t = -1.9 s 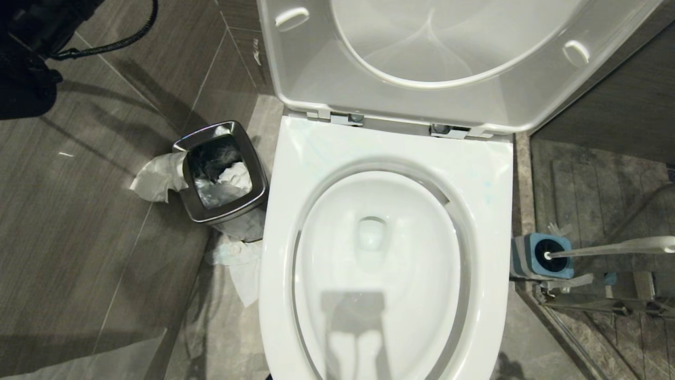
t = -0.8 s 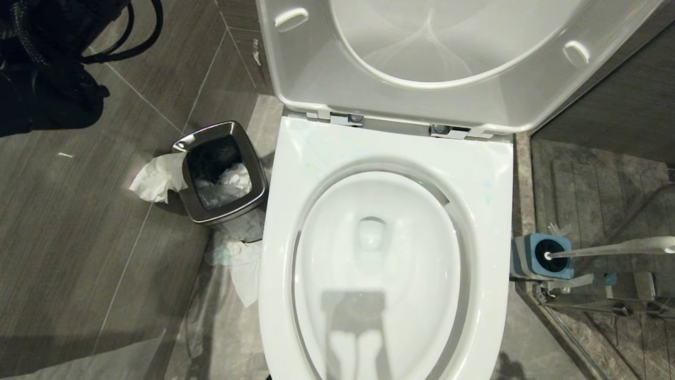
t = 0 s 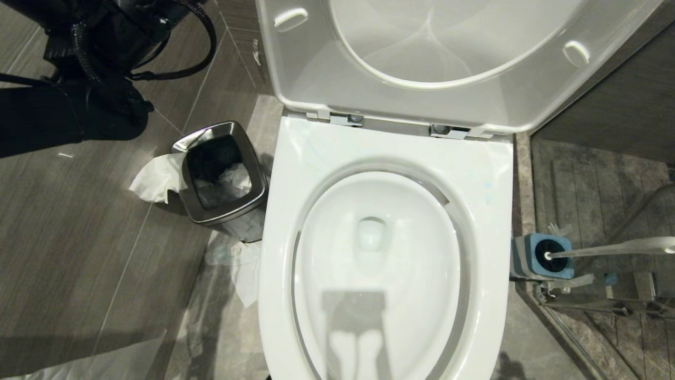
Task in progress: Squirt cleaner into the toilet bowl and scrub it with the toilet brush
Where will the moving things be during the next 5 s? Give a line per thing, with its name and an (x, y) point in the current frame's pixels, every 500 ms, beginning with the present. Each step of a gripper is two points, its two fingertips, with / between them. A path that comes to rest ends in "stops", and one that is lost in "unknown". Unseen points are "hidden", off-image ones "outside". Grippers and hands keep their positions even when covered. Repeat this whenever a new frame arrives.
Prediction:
white toilet lid: (449, 41) (449, 41) (449, 41) (451, 42) (457, 46) (459, 51) (447, 53) (438, 54) stops
white toilet seat: (441, 57) (441, 57) (441, 57) (443, 59) (445, 61) (443, 64) (431, 68) (424, 70) stops

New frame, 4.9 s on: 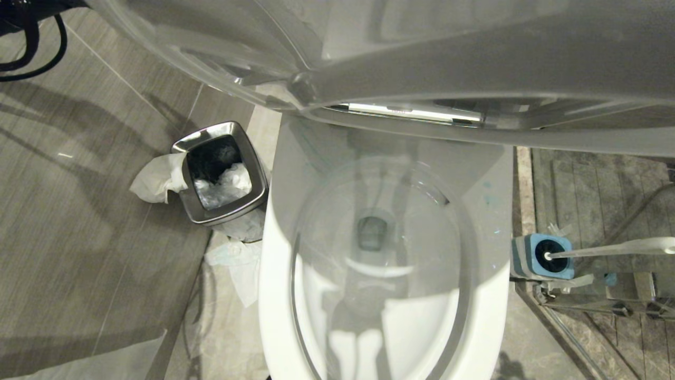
robot's left gripper: outside outside (104, 14)/(102, 13) (78, 59)/(75, 58) (52, 72)/(46, 72) (26, 48)/(17, 47) (50, 48)/(41, 47) (185, 40)/(184, 38) (189, 59)/(188, 59) (209, 110)/(209, 110) (211, 124)/(210, 125)

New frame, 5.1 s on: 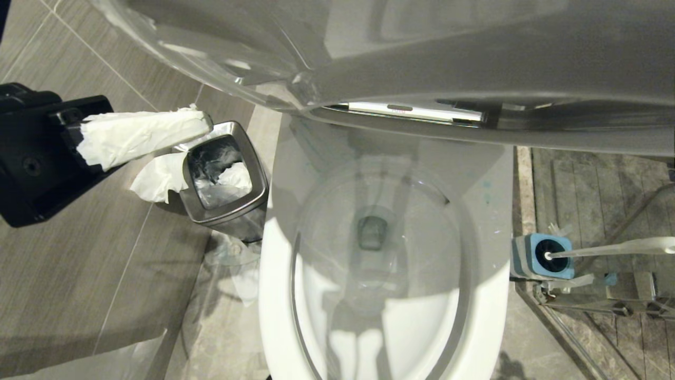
white toilet lid: (438, 54) (439, 54) (456, 53) (458, 53) (459, 53) (454, 52) (438, 54) stops
white toilet seat: (424, 70) (425, 69) (438, 66) (440, 66) (441, 65) (437, 66) (424, 70) stops
robot's left gripper: (211, 124)/(210, 124) (203, 83)/(202, 84) (206, 43)/(205, 43) (201, 35)/(201, 35) (206, 40)/(206, 40) (197, 15)/(196, 14) outside (198, 45)/(197, 44) (202, 88)/(202, 88) (201, 109)/(201, 109) (206, 102)/(206, 102)

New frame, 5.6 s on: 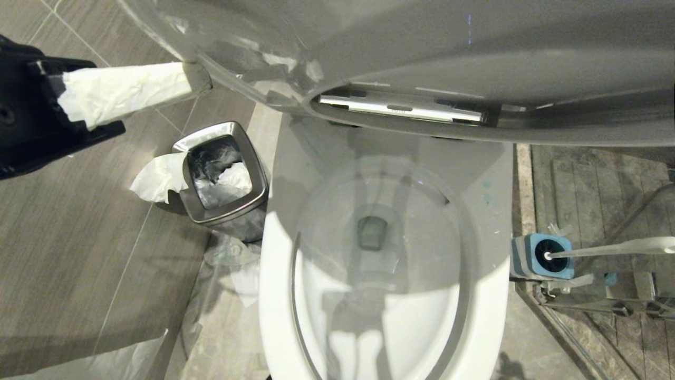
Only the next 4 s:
white toilet lid: (443, 55) (452, 110) (461, 166) (466, 183) (466, 205) (466, 229) (462, 249) (454, 258) (456, 243)
white toilet seat: (428, 69) (439, 157) (449, 245) (454, 280) (448, 287) (441, 294) (434, 298) (429, 300) (422, 287)
robot's left gripper: (206, 73)/(206, 73) (205, 23)/(204, 22) (202, 14)/(201, 13) outside outside outside outside outside outside

